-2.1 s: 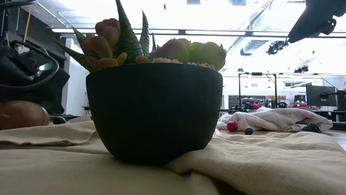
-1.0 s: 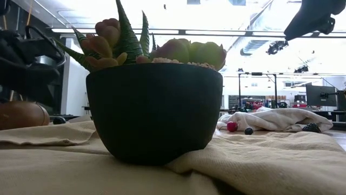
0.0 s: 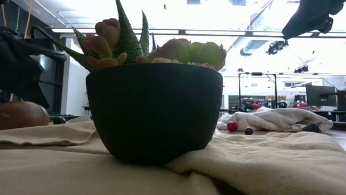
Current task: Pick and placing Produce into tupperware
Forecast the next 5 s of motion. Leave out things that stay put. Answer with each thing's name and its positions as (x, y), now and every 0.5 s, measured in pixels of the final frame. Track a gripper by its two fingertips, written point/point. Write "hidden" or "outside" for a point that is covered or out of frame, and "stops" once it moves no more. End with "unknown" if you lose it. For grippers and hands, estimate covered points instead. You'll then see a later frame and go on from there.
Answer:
robot's left gripper: (46, 98)/(50, 100) (42, 89)/(42, 89) (32, 84)/(31, 83) (49, 83)/(48, 82) (53, 88)/(52, 86) (44, 75)/(43, 72) (39, 57)/(38, 54) (48, 39)/(46, 36) (50, 47)/(49, 46) (47, 49)/(53, 48) (58, 50)/(64, 50)
robot's right gripper: (283, 35)/(284, 39) (281, 34)/(282, 38) (278, 32)/(280, 36) (276, 29)/(278, 34) (276, 29)/(278, 34) (276, 29)/(278, 34) (276, 29)/(278, 34) (275, 27)/(277, 32) (274, 26)/(277, 32) (273, 23)/(275, 29) (273, 23)/(274, 27)

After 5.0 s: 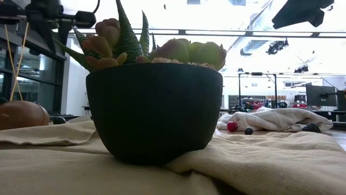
robot's left gripper: (58, 50)/(64, 50) (65, 63)/(70, 63) (67, 67)/(71, 67) (76, 78)/(81, 78) (66, 78)/(82, 79) (67, 89)/(82, 89) (63, 91)/(78, 92) (57, 96)/(73, 97) (56, 100)/(73, 100) (52, 104)/(70, 105) (50, 105)/(68, 107)
robot's right gripper: (273, 23)/(274, 27) (275, 13)/(276, 17) (280, 12)/(280, 15) (285, 6)/(285, 10) (285, 7)/(285, 11) (286, 8)/(286, 12) stops

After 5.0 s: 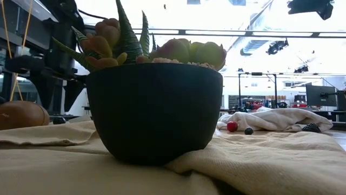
dark berry: (59, 121) (59, 121) (59, 121) (58, 121) (58, 121) (58, 121) (59, 121) (60, 121) (59, 119) (54, 112) hidden
robot's left gripper: (50, 105)/(68, 107) (50, 107)/(68, 109) (47, 114)/(66, 115) (46, 114)/(65, 115) (54, 119)/(72, 119) (48, 118)/(67, 119) (56, 119)/(66, 118) (57, 119)/(66, 118) (57, 116)/(65, 116) (50, 106)/(59, 105) (57, 96)/(65, 95)

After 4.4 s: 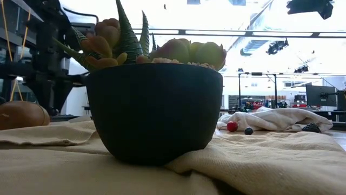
dark berry: (54, 112) hidden hidden hidden hidden hidden (130, 2) (144, 19) hidden hidden hidden
robot's left gripper: (49, 108)/(58, 108) (54, 98)/(62, 97) (70, 87)/(76, 84) (88, 73)/(93, 68) (105, 56)/(109, 51) (116, 25)/(119, 19) (127, 1)/outside (146, 15)/(149, 11) (159, 43)/(162, 40) (169, 50)/(172, 47) (178, 62)/(181, 59)
robot's right gripper: (286, 9)/(286, 14) (286, 9)/(286, 14) (286, 9)/(286, 14) (285, 8)/(286, 13) (285, 7)/(286, 12) (284, 4)/(285, 9) (283, 4)/(283, 9) (279, 6)/(280, 11) stops

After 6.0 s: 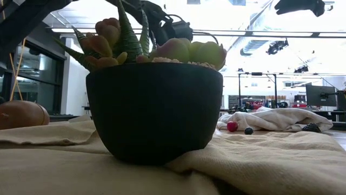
robot's left gripper: (182, 88)/(185, 86) (179, 95)/(183, 93) (180, 95)/(185, 93) (182, 75)/(186, 72) (170, 42)/(172, 40) (143, 13)/(145, 11) (114, 2)/outside outside outside outside (62, 11)/(65, 11)
robot's right gripper: (274, 10)/(276, 14) (273, 11)/(275, 15) (273, 11)/(275, 15) (273, 11)/(275, 15) (275, 13)/(276, 17) (276, 13)/(277, 18) (277, 13)/(278, 18) (278, 13)/(279, 18) (278, 13)/(279, 17) (282, 12)/(281, 17) (286, 10)/(283, 15)

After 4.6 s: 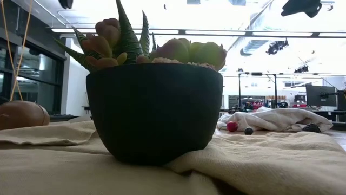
robot's left gripper: outside (57, 14)/(63, 14) (25, 14)/(66, 22) (10, 37)/(57, 46) outside/(43, 68) (18, 77)/(61, 83) (12, 92)/(56, 97) (7, 102)/(53, 107) (4, 110)/(51, 113) (8, 116)/(54, 118) (12, 116)/(51, 118)
robot's right gripper: (283, 12)/(282, 16) (287, 9)/(285, 14) (290, 7)/(287, 12) (291, 6)/(288, 11) (291, 6)/(288, 11) (291, 6)/(288, 11) (290, 7)/(287, 11) stops

